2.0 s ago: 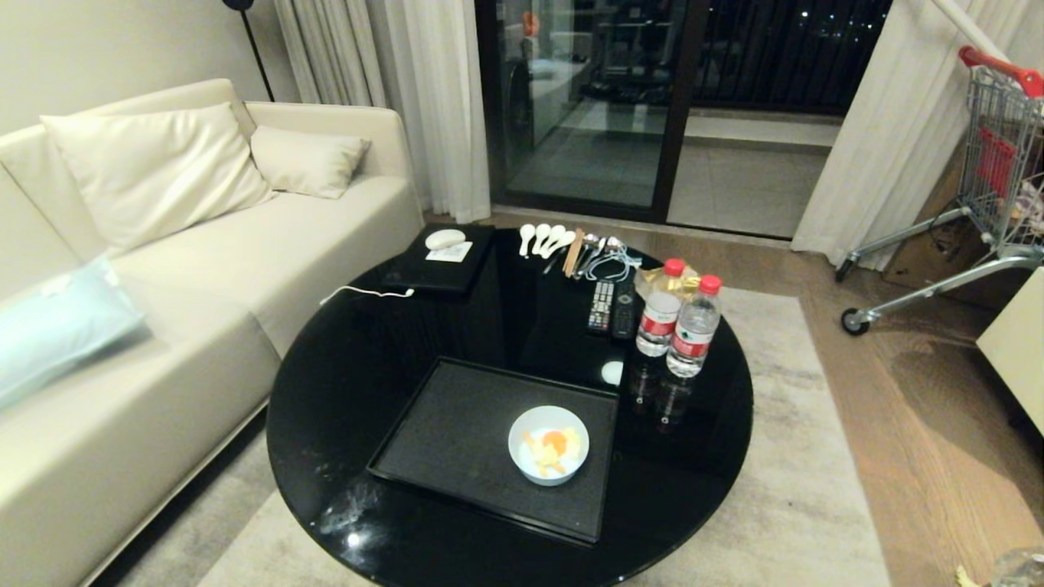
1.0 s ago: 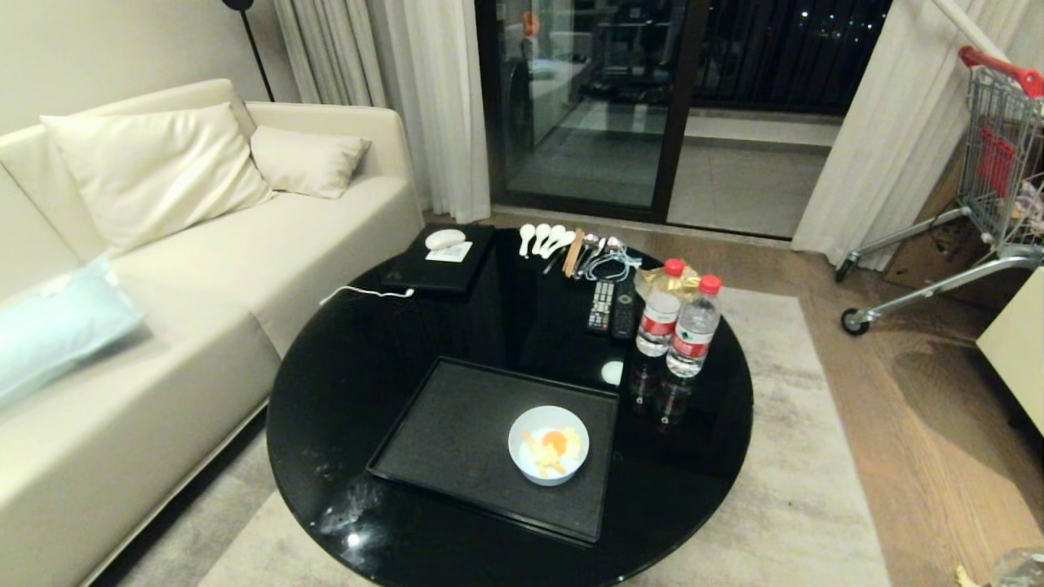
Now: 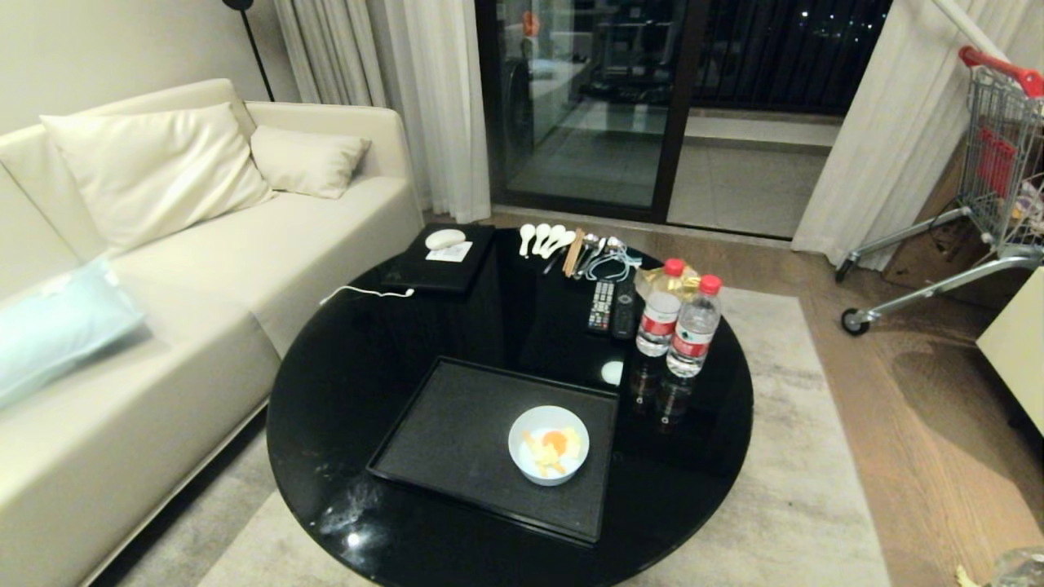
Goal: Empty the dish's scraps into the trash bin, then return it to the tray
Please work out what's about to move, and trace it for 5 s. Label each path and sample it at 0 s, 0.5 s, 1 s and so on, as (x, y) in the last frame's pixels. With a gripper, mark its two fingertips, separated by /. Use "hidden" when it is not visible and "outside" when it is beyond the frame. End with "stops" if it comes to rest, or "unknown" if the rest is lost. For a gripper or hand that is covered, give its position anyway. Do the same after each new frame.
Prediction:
robot's right gripper: outside (892, 403)/(893, 401) (713, 371)/(714, 370) (619, 383)/(620, 383) (589, 408)/(591, 408) (561, 427)/(577, 428) (542, 435)/(594, 439) (535, 440)/(599, 442) (540, 427)/(605, 429) (556, 425)/(620, 428) (567, 426)/(631, 429)

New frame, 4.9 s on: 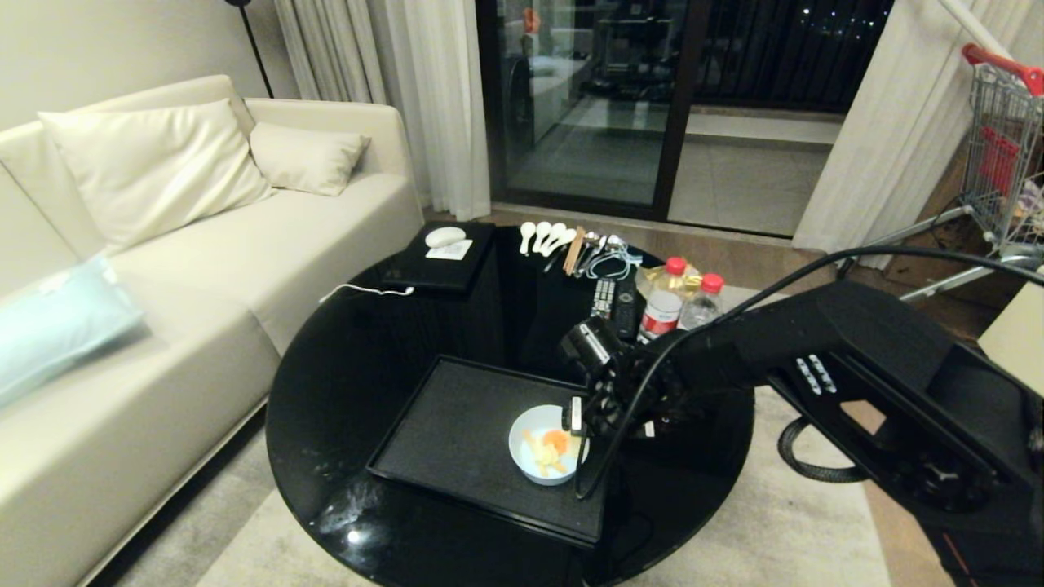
robot's right gripper: (566, 426)/(630, 429) (569, 426)/(632, 429) (570, 424)/(633, 426) (570, 424)/(632, 424) (568, 423)/(631, 423) (562, 426)/(625, 425) (564, 429)/(617, 428) (587, 432)/(589, 432) (584, 435)/(586, 435) (586, 427)/(588, 427) (595, 424)/(597, 424)

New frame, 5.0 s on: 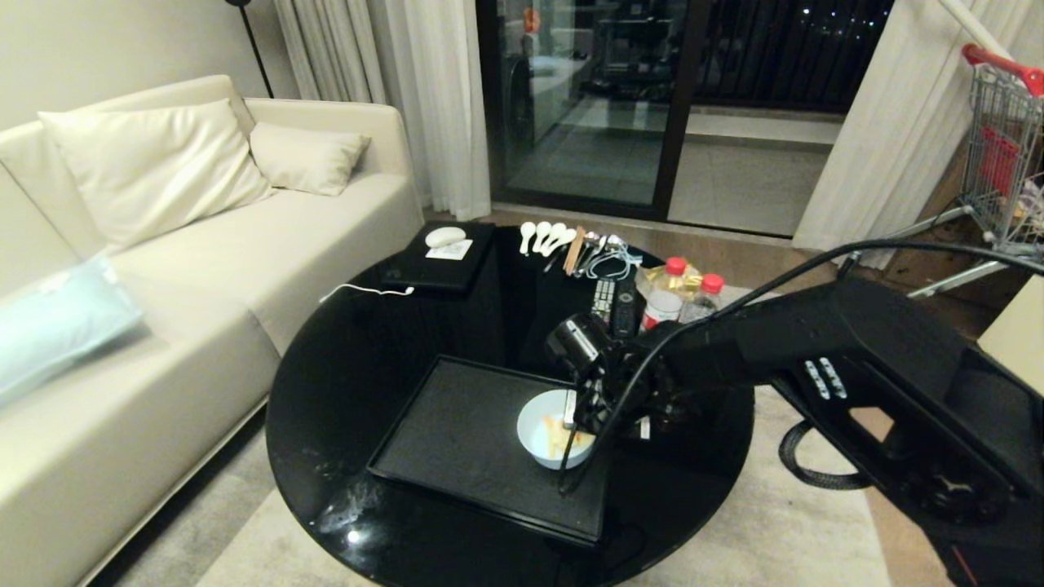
light blue bowl with fruit scraps: (558, 429) (566, 424) (590, 427) (614, 425) (643, 425) (672, 432) (724, 446) (779, 462) (836, 494) (875, 523) (908, 556)
robot's right gripper: (595, 424)/(597, 424) (605, 422)/(607, 423) (634, 428)/(636, 429) (658, 426)/(661, 427) (687, 428)/(690, 429) (720, 436)/(723, 437) (777, 452)/(780, 453) (835, 484)/(838, 486) (894, 511)/(897, 513) (938, 551)/(942, 553) outside

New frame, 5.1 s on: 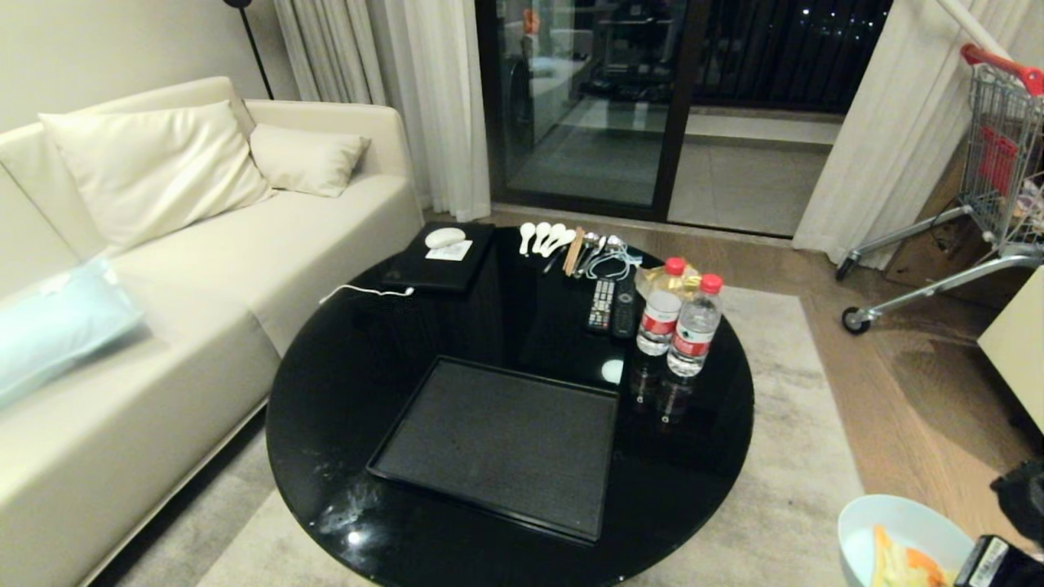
light blue bowl with fruit scraps: (912, 561) (905, 557) (897, 553) (889, 550) stops
robot's right gripper: outside outside outside outside stops

